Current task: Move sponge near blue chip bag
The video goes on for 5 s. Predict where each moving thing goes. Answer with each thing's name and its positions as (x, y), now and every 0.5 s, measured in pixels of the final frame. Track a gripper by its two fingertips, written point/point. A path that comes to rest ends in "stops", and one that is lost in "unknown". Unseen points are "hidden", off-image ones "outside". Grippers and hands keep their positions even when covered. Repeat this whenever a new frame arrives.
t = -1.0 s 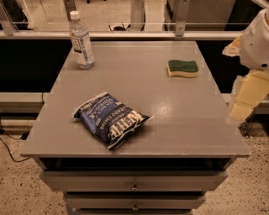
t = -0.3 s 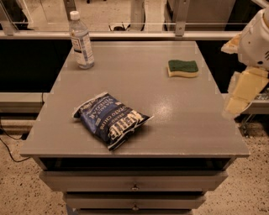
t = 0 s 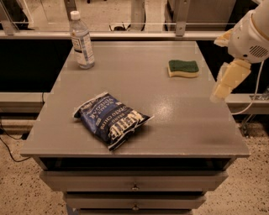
green and yellow sponge: (183, 68) (183, 68) (183, 68) (183, 68) (183, 68) (183, 68) (183, 68) (184, 66) (185, 63) (186, 69) (188, 81)
robot gripper: (214, 100)/(215, 42) (202, 87)/(208, 38) (190, 81)/(201, 39) (183, 80)/(195, 44) (182, 81)/(194, 49) (180, 80)/(191, 54) (179, 77)/(186, 58) (180, 72)/(184, 59) (182, 69)/(185, 55) (185, 77)/(186, 60) (190, 89)/(188, 70)

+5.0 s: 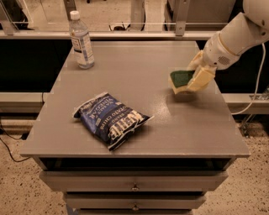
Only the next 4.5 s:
green and yellow sponge: (188, 81) (187, 93) (186, 106) (179, 115) (172, 117) (167, 118) (165, 118) stops
blue chip bag: (111, 120) (111, 120) (111, 120) (111, 120) (110, 120) (108, 120) (106, 120) stops
robot gripper: (190, 89)/(188, 70) (191, 101)/(187, 80) (190, 115)/(184, 92) (184, 124)/(176, 100) (178, 126)/(169, 101) (174, 128)/(163, 99) (174, 133)/(158, 90) (178, 131)/(161, 79) (191, 115)/(179, 66) (208, 102)/(202, 48)

